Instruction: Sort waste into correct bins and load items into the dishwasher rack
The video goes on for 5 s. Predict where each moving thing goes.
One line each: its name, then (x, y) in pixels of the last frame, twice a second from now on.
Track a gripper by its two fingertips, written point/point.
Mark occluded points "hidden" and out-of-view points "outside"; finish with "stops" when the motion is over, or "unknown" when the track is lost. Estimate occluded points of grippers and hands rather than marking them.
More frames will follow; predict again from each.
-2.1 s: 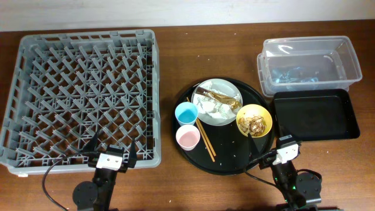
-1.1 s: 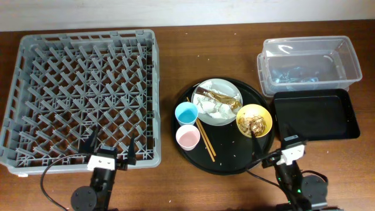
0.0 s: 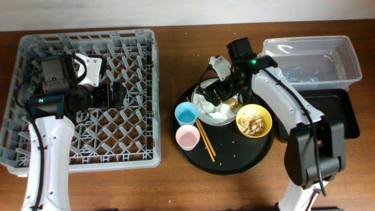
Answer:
crumpled white napkin: (213, 104) (215, 98) (290, 58) (287, 67) stops
gold foil wrapper: (220, 98) (227, 95) (233, 77) (234, 73) (229, 77) hidden hidden (317, 69) stops
yellow bowl: (254, 121) (254, 121) (254, 121) (254, 121) (254, 121) (255, 121) (256, 121) (256, 121) (256, 122) (264, 119) (314, 98)
food scraps: (253, 125) (253, 125) (253, 125) (253, 125) (253, 125) (253, 125) (254, 125) (254, 125) hidden (263, 125) (319, 107)
robot's right gripper: (206, 99)/(225, 86) (217, 107)/(218, 107) (289, 40)/(289, 40) (243, 34)/(267, 38) (225, 83)/(235, 84) (232, 90)/(232, 90) (292, 50)/(305, 58) (232, 86)/(251, 86) (230, 133)/(243, 129) (240, 133)/(240, 133) (306, 92)/(306, 92)

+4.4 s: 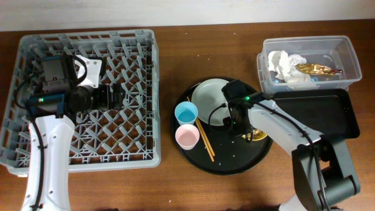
yellow bowl: (254, 124) (304, 103) (311, 96) (308, 92) (305, 89) (276, 111) (248, 133) (241, 138) stops
food scraps: (252, 129) (308, 111) (319, 112) (320, 118) (321, 124) stops
pink cup: (187, 137) (186, 135) (186, 135) (186, 135) (186, 135) (186, 135) (186, 135) (188, 127) (178, 80) (161, 81) (158, 82)
light blue cup: (186, 113) (186, 112) (186, 111) (186, 111) (186, 111) (186, 111) (186, 111) (186, 99) stops
robot's left gripper: (94, 92)/(124, 93) (94, 92)/(124, 93) (94, 92)/(124, 93) (94, 92)/(124, 93) (94, 92)/(124, 93) (94, 92)/(124, 93) (94, 91)/(124, 93) (95, 91)/(124, 93) (157, 75)/(157, 91) (167, 81)/(166, 92) (166, 74)/(165, 89)
robot's right gripper: (238, 131)/(238, 131) (295, 97)/(295, 97) (321, 94)/(321, 94) (338, 95)/(338, 95) (309, 84)/(309, 84) (236, 134)/(237, 134) (197, 124)/(207, 122) (201, 125)/(201, 125) (195, 73)/(195, 73) (176, 74)/(176, 74) (175, 78)/(175, 78)

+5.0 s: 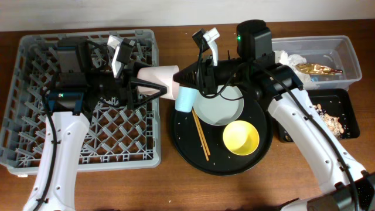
pink cup: (158, 82) (148, 66) (142, 97) (137, 120) (137, 128) (138, 131) stops
light blue cup: (186, 99) (186, 99) (186, 99) (186, 99) (186, 99) (186, 99) (186, 101) (190, 90) (196, 71) (202, 52) (184, 57)
robot's left gripper: (166, 74)/(165, 89) (152, 58)/(154, 73) (124, 60)/(140, 59) (130, 122)/(148, 123) (125, 117)/(150, 120) (107, 71)/(135, 70) (96, 73)/(126, 70) (96, 74)/(126, 71) (126, 69)/(150, 69) (170, 50)/(171, 69) (186, 53)/(185, 73)
robot's right gripper: (175, 78)/(175, 78) (205, 69)/(215, 67) (222, 83)/(245, 83) (227, 88)/(251, 89) (226, 86)/(250, 87) (185, 91)/(199, 81) (180, 100)/(187, 90) (182, 107)/(185, 104) (204, 60)/(204, 60) (206, 61)/(206, 61) (182, 71)/(182, 71)

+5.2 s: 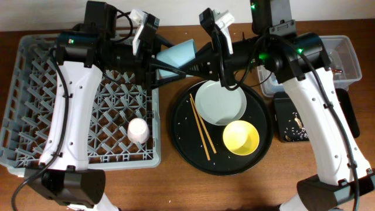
yellow bowl: (241, 138) (241, 138) (241, 138) (241, 138) (241, 138) (241, 138) (240, 138) (240, 139) (234, 115) (149, 68) (122, 54)
light blue cup: (176, 59) (184, 56) (183, 59) (152, 63) (135, 90) (133, 97) (135, 98) (137, 100) stops
robot's left gripper: (186, 54)/(185, 72) (181, 51)/(181, 70) (181, 52)/(180, 68) (135, 62)/(151, 69) (125, 88)/(141, 91) (123, 88)/(143, 92) (161, 79)/(187, 90) (219, 130)/(231, 139) (220, 108)/(220, 108) (102, 38)/(102, 38) (113, 53)/(113, 53)
robot's right gripper: (182, 70)/(182, 69) (189, 66)/(189, 66) (185, 73)/(186, 61) (232, 66)/(250, 58) (236, 73)/(258, 66) (236, 75)/(258, 68) (275, 61)/(298, 67) (324, 69)/(346, 86) stops

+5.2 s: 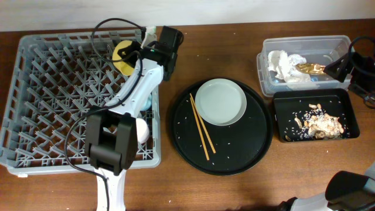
yellow bowl: (126, 57) (137, 73) stops
grey plate: (221, 102) (221, 102) (221, 102) (222, 105) (210, 82) (190, 41) hidden (110, 54) stops
wooden chopstick: (203, 123) (203, 123) (203, 123) (198, 123) (192, 123) (192, 123) (192, 123) (192, 123) (192, 123) (192, 123) (193, 119)
wooden chopstick: (199, 129) (199, 129) (199, 129) (195, 127) (189, 125) stops
robot's left gripper: (120, 53)/(120, 53) (146, 58)/(160, 70) (197, 85)/(211, 91) (195, 94)/(204, 97) (202, 97)/(202, 97) (93, 16)/(93, 16) (76, 33)/(76, 33) (91, 41)/(120, 46) (171, 83)/(196, 90) (194, 117)/(205, 120) (196, 118)/(200, 119)

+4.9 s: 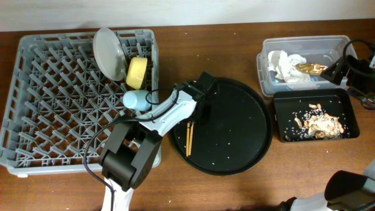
wooden chopstick: (192, 123) (198, 104) (106, 86) (123, 113) hidden (123, 113) stops
wooden chopstick: (189, 125) (189, 125) (189, 125) (189, 125) (189, 122) (180, 113) (126, 114) (115, 115) stops
robot's left gripper: (193, 118)/(204, 119) (201, 95)/(201, 95) (108, 75)/(108, 75) (150, 76)/(170, 79) (184, 118)/(194, 119) (182, 83)/(182, 83) (119, 103)/(119, 103) (85, 59)/(120, 56) (75, 57)/(114, 53) stops
robot's right gripper: (321, 75)/(346, 91) (322, 76)/(347, 92) (322, 75)/(348, 91) (322, 76)/(349, 92) (322, 77)/(348, 93) (322, 77)/(348, 93) (322, 78)/(348, 93) (327, 85)/(359, 98) (317, 115)/(361, 118) (248, 133)/(275, 124) (249, 134)/(277, 126)

